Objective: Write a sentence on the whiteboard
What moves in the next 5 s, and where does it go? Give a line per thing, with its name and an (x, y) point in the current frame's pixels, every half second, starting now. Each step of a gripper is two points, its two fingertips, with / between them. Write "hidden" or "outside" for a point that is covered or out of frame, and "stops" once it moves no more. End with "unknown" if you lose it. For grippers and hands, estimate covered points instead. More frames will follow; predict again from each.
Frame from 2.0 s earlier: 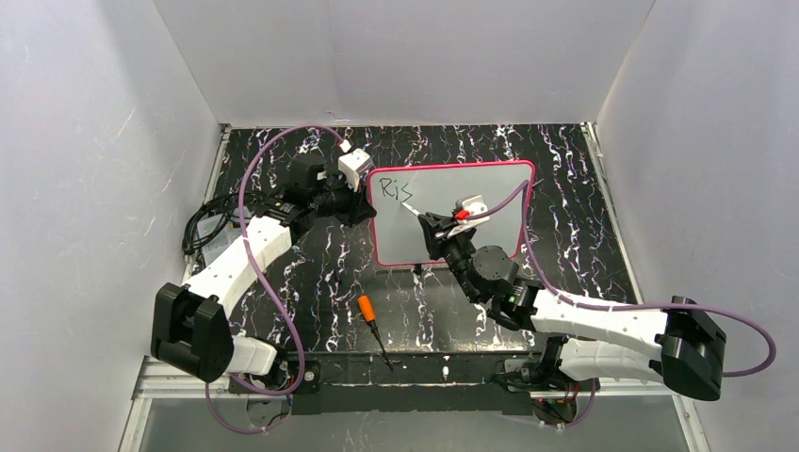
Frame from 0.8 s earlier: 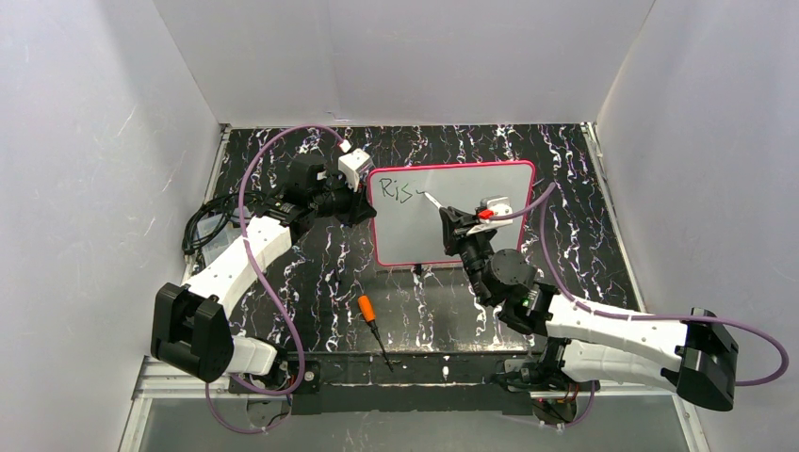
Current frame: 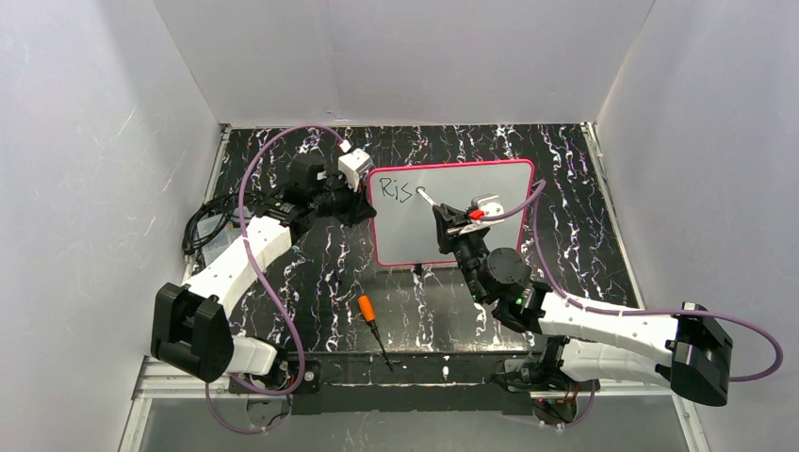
white marker pen: (432, 204) (431, 211) (437, 211) (448, 208) (446, 211) (445, 211) (449, 206) (451, 207) (455, 211) (458, 207) (464, 205)
robot's right gripper: (438, 204)/(440, 203) (436, 210)/(438, 210) (442, 211)/(444, 211) (453, 208)/(456, 208) (449, 211)/(452, 210) (448, 213)/(451, 212) (455, 206)/(457, 205) (456, 205)/(458, 204) (459, 214)/(462, 213) (462, 206)/(465, 205) (468, 206)/(471, 206)

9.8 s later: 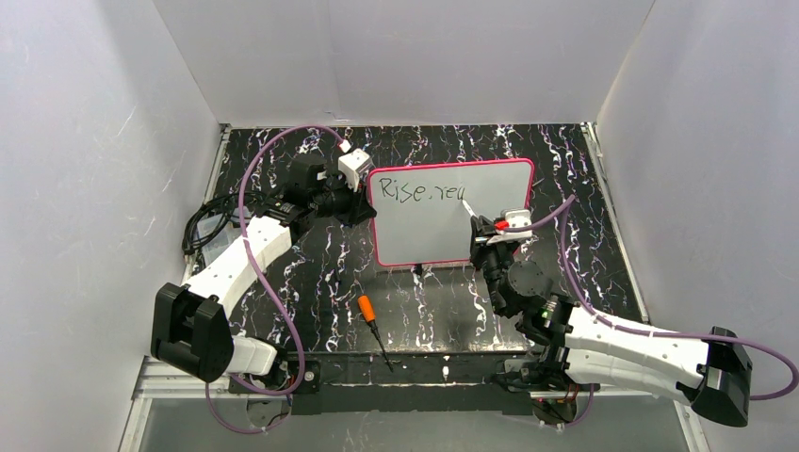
white marker pen: (472, 214) (481, 211) (478, 209) (478, 209) (483, 208) (484, 200) (483, 207) stops
robot's right gripper: (476, 215)/(479, 215) (485, 213)/(488, 212) (481, 208)/(484, 208) (480, 214)/(483, 213) (487, 210)/(490, 210) (487, 199)/(490, 199) (486, 208)/(489, 207) (484, 216)/(487, 216) (484, 214)/(487, 214) (487, 208)/(490, 208) (490, 210)/(493, 210)

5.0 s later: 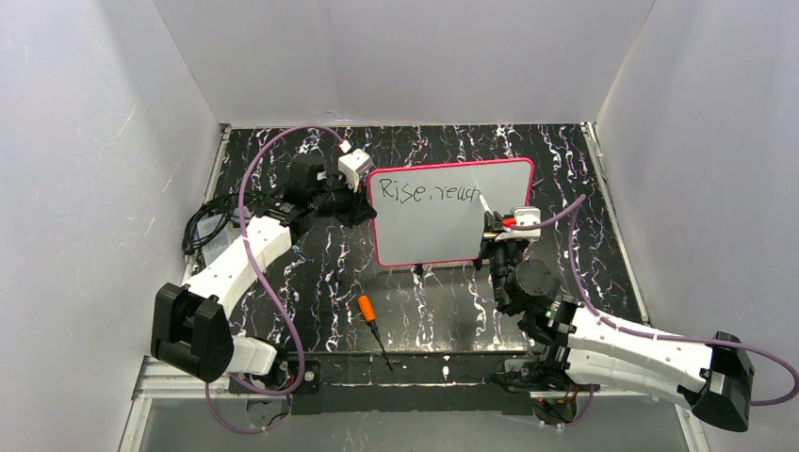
white marker pen: (487, 210) (487, 216) (502, 211) (503, 204) (504, 196) (497, 214) (497, 208) (507, 203) stops
robot's right gripper: (490, 210)/(493, 210) (491, 218)/(494, 218) (506, 212)/(509, 212) (515, 192)/(518, 192) (509, 197)/(512, 197) (501, 215)/(504, 215) (501, 208)/(504, 208) (512, 204)/(514, 204) (514, 202)/(517, 203) (506, 203)/(509, 203) (499, 205)/(502, 205)

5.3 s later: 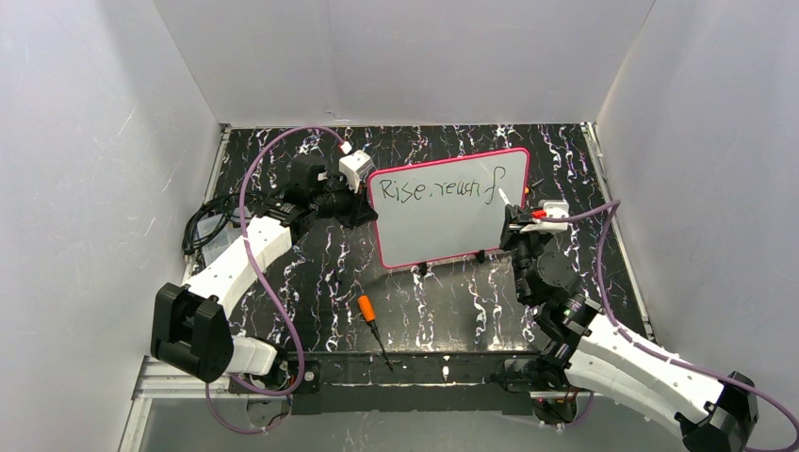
white marker pen: (508, 204) (516, 198) (512, 197) (511, 200) (514, 197) (514, 193) (517, 192) stops
robot's right gripper: (511, 204)/(514, 204) (519, 198)/(522, 198) (513, 198)/(516, 198) (517, 203)/(519, 203) (516, 197)/(519, 197) (520, 194)/(523, 194) (522, 191)/(525, 191) (523, 198)/(526, 198) (522, 198)/(525, 198) (519, 191)/(522, 191) (525, 189)/(528, 190)

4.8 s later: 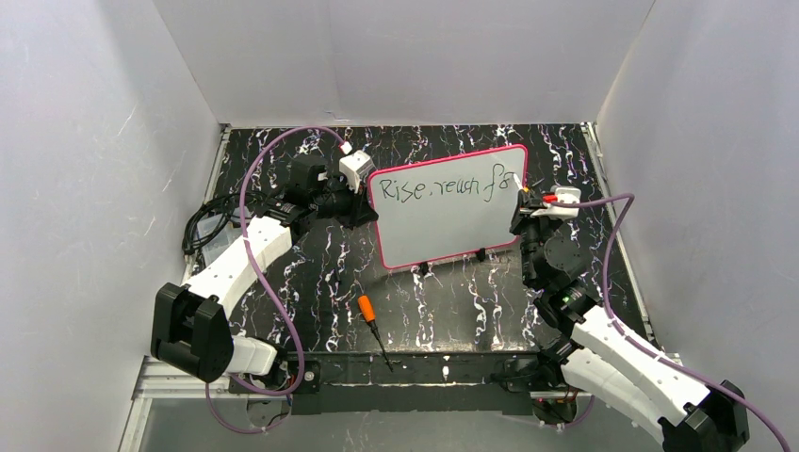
white marker pen: (521, 189) (520, 196) (520, 196) (520, 193) (522, 191) (527, 191) (518, 195) (464, 219) (421, 242) stops
robot's right gripper: (524, 189)/(527, 189) (524, 196)/(527, 197) (522, 201)/(525, 202) (523, 195)/(526, 195) (526, 191)/(529, 192) (529, 191)/(532, 191) (527, 193)/(529, 193) (468, 220)/(470, 219) (424, 241)/(426, 240) stops

